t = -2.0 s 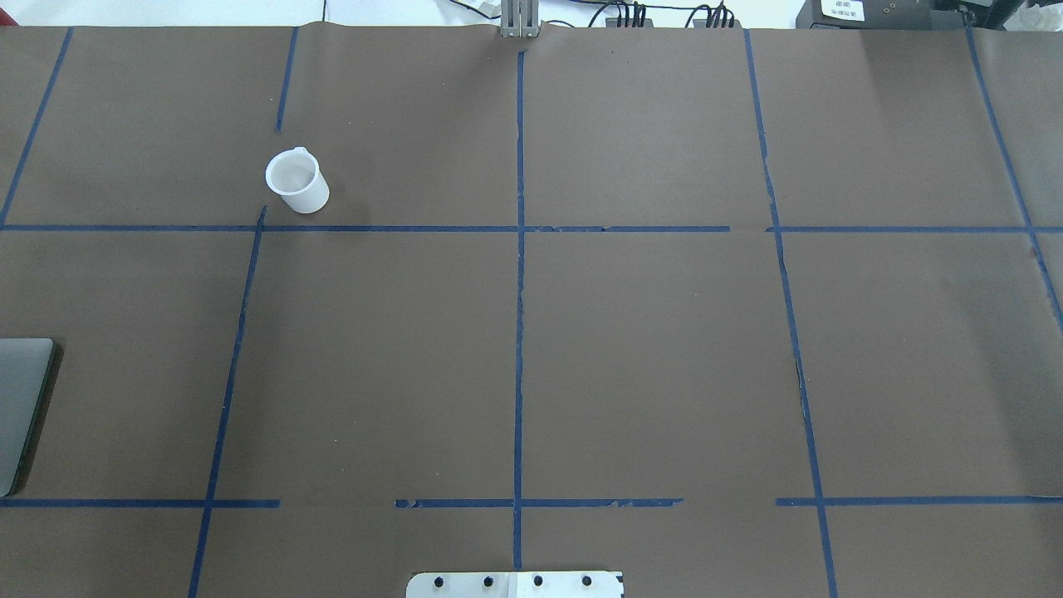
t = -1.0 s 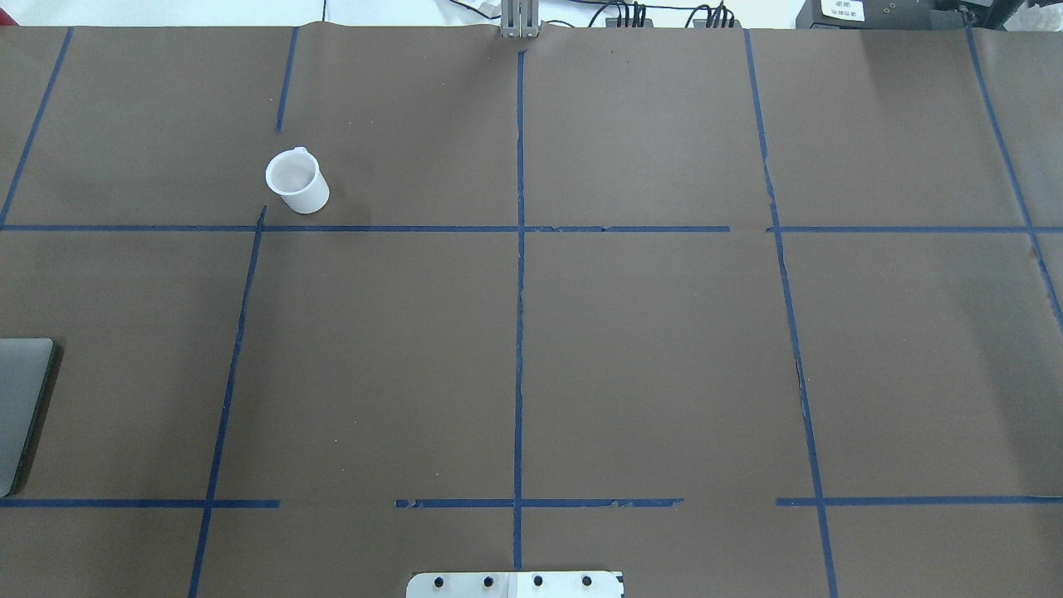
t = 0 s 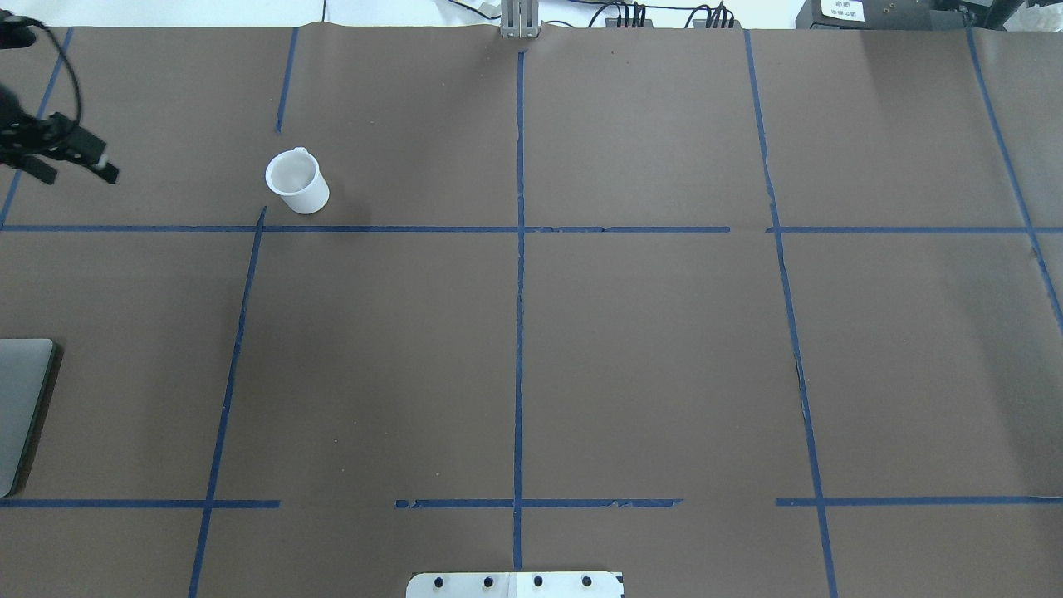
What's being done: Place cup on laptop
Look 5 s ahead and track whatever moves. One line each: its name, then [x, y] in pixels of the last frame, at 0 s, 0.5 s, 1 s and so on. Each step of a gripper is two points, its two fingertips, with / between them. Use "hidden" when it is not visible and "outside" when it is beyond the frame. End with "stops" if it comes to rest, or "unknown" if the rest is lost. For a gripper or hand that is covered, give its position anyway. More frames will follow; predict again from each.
white cup: [297, 179] [297, 179] [297, 179] [297, 179] [296, 178] [293, 176] [219, 200] [138, 241] hidden hidden hidden
black gripper: [113, 179]/[50, 181] [235, 134]/[173, 140] [313, 118]/[251, 125] [323, 144]/[266, 149] [319, 152]/[280, 155] [307, 148]/[293, 150] [239, 174]/[227, 173] [164, 218]/[153, 216] outside outside outside

